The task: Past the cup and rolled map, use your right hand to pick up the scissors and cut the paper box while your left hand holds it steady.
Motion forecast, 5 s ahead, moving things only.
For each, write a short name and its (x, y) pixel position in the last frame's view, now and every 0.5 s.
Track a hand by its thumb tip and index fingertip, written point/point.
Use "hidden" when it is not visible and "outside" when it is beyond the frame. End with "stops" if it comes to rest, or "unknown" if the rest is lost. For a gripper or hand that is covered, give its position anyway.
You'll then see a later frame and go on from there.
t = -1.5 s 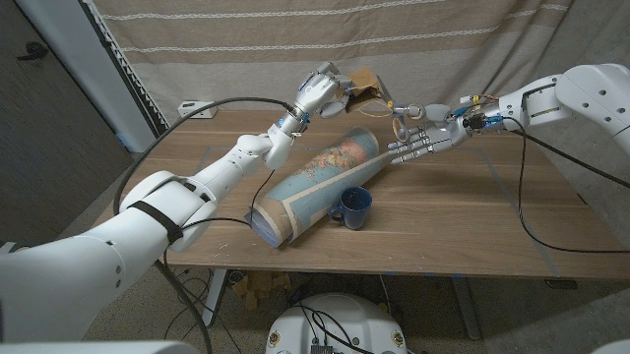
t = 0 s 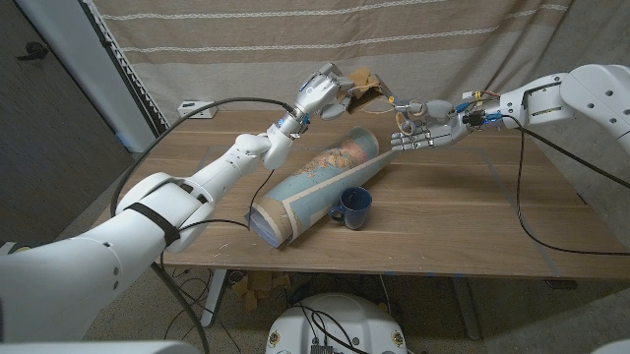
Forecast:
brown paper box: (362, 89) (363, 89) (363, 89) (362, 88) (358, 85) (352, 86) (349, 87) (345, 86) stops
left robot hand: (349, 94)/(352, 85) (350, 96)/(353, 86) (350, 97)/(353, 87) (348, 96)/(351, 86) (342, 94)/(345, 84) (337, 93)/(340, 83) (333, 91)/(337, 81) (330, 89)/(334, 80) (327, 91)/(331, 81) (324, 91)/(329, 81) (321, 91)/(326, 81)
right robot hand: (403, 107)/(392, 137) (405, 107)/(397, 133) (406, 106)/(403, 130) (409, 106)/(409, 126) (411, 106)/(411, 124) stops

